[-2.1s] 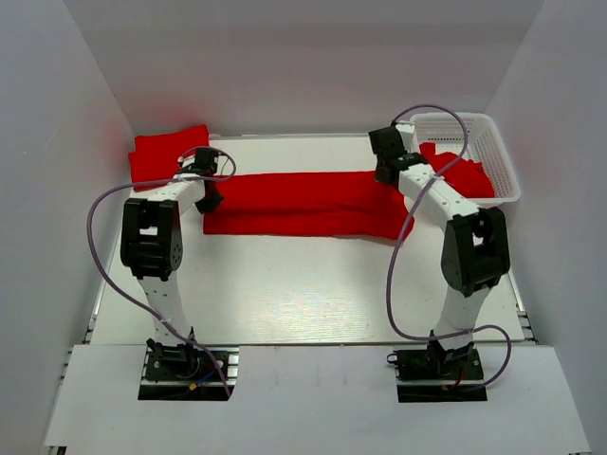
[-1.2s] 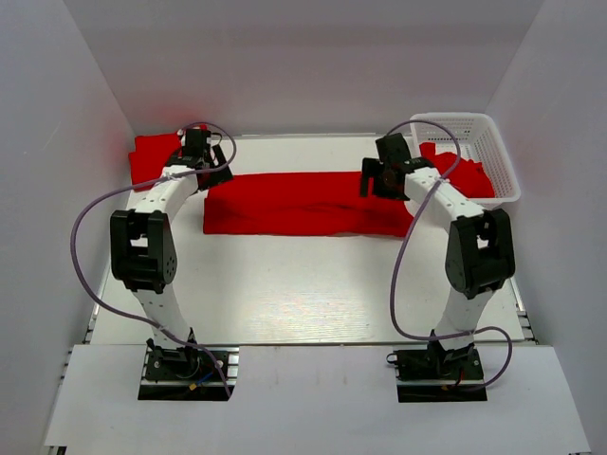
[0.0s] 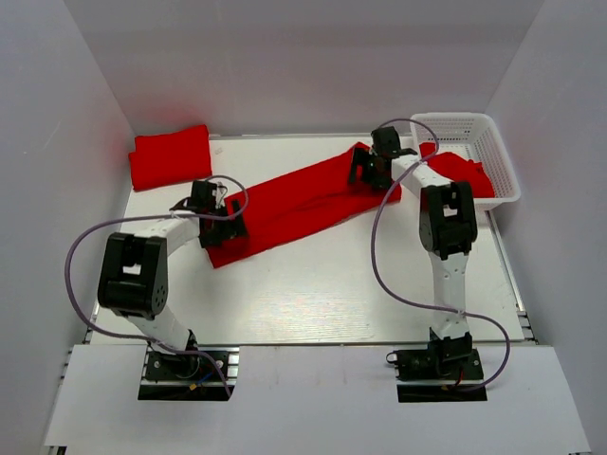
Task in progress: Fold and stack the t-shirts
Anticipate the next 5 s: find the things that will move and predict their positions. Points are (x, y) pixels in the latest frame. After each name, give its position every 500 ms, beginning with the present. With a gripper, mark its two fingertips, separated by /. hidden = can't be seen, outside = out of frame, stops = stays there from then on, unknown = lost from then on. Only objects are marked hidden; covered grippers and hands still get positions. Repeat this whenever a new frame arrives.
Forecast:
red t-shirt: (302, 204) (288, 224) (287, 238) (287, 238) (287, 238) (301, 227) (319, 213) stops
robot's left gripper: (223, 247)/(249, 239) (271, 307)/(292, 300) (295, 290)/(317, 292) (254, 225)/(283, 221) (204, 202)/(232, 189) (206, 217)/(233, 203) (230, 241)/(256, 233) (245, 264)/(272, 264) (249, 265)/(277, 269) (257, 261)/(279, 264) (277, 265)/(282, 266)
robot's right gripper: (348, 184)/(371, 188) (317, 162)/(334, 164) (317, 158)/(336, 157) (307, 145)/(330, 144) (310, 188)/(334, 190) (325, 167)/(348, 170) (337, 163)/(360, 161) (344, 221)/(371, 221) (336, 272)/(363, 273) (332, 282)/(352, 283) (332, 287)/(339, 287)

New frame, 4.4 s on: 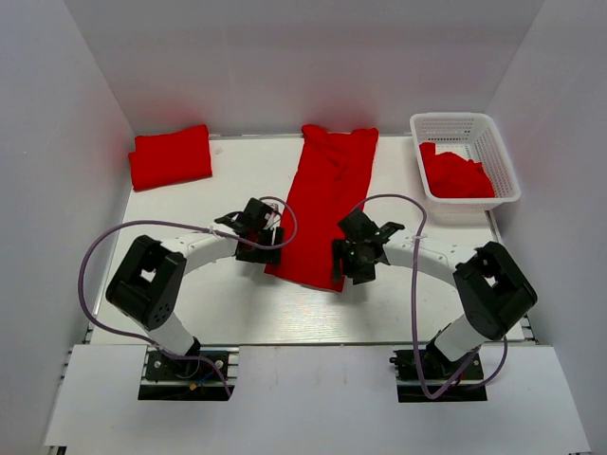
red t-shirt: (322, 210) (323, 213) (323, 216) (317, 229) (317, 211) (316, 202) (316, 199) stops
robot's left gripper: (256, 261)/(279, 264) (276, 265)/(282, 265) (276, 279)/(276, 279) (276, 296)/(276, 296) (286, 256)/(286, 256) (285, 220)/(285, 220) (287, 207)/(287, 207) (287, 205)/(287, 205) (286, 200)/(294, 199) (272, 175)/(296, 169) (251, 193)/(277, 188)
robot's right gripper: (332, 281)/(353, 282) (331, 287)/(340, 287) (344, 296)/(344, 296) (346, 304)/(346, 304) (342, 267)/(342, 267) (347, 232)/(347, 232) (350, 221)/(350, 221) (348, 214)/(348, 214) (342, 206)/(350, 208) (338, 178)/(361, 186) (347, 192)/(372, 196)

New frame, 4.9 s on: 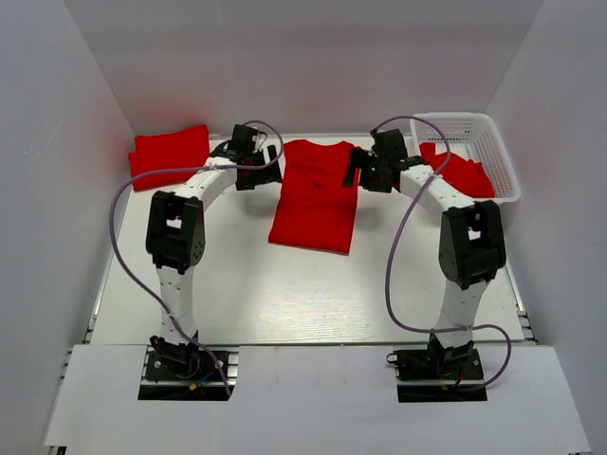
red t-shirt: (317, 197) (317, 197) (317, 197) (315, 205) (312, 214) (312, 210) (314, 201) (312, 196) (311, 193) stops
robot's left gripper: (256, 187)/(281, 181) (250, 225)/(277, 223) (265, 234)/(280, 234) (279, 236)/(279, 236) (274, 255)/(274, 255) (281, 226)/(281, 226) (276, 191)/(276, 191) (275, 182)/(275, 182) (276, 174)/(276, 174) (272, 172)/(283, 170) (259, 166)/(284, 163)
robot's right gripper: (344, 184)/(369, 188) (342, 240)/(367, 244) (337, 240)/(352, 244) (344, 250)/(344, 250) (352, 256)/(352, 256) (356, 226)/(356, 226) (354, 185)/(354, 185) (351, 173)/(351, 173) (349, 168)/(349, 168) (343, 163)/(353, 166) (343, 154)/(365, 158)

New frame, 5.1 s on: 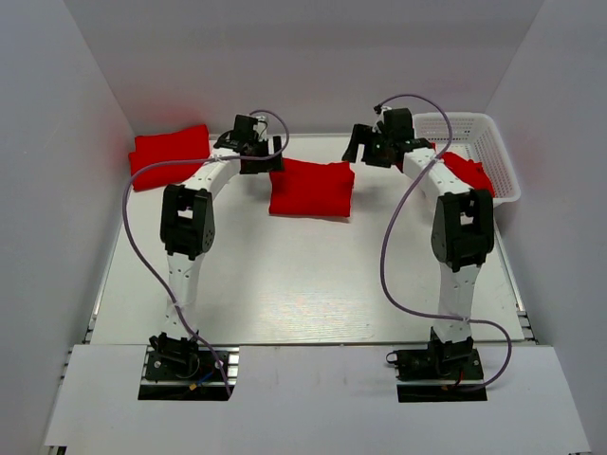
red t-shirt: (311, 189) (311, 189) (315, 189) (314, 187) (292, 176) (249, 154) (225, 148) (201, 143) (184, 137) (176, 139) (172, 145)
robot's left gripper: (260, 172)/(284, 170) (271, 184)/(294, 186) (287, 185)/(299, 188) (297, 184)/(297, 184) (276, 156)/(277, 157) (237, 136)/(238, 137) (204, 132)/(205, 132) (188, 121)/(189, 122) (177, 113)/(178, 113) (169, 119)/(171, 120) (154, 126)/(156, 126)
robot's right gripper: (344, 158)/(367, 162) (349, 183)/(372, 186) (353, 187)/(377, 190) (363, 192)/(387, 195) (365, 198)/(390, 201) (366, 197)/(391, 201) (363, 192)/(388, 196) (359, 193)/(383, 198) (354, 193)/(377, 198) (349, 190)/(372, 194) (347, 185)/(370, 190)

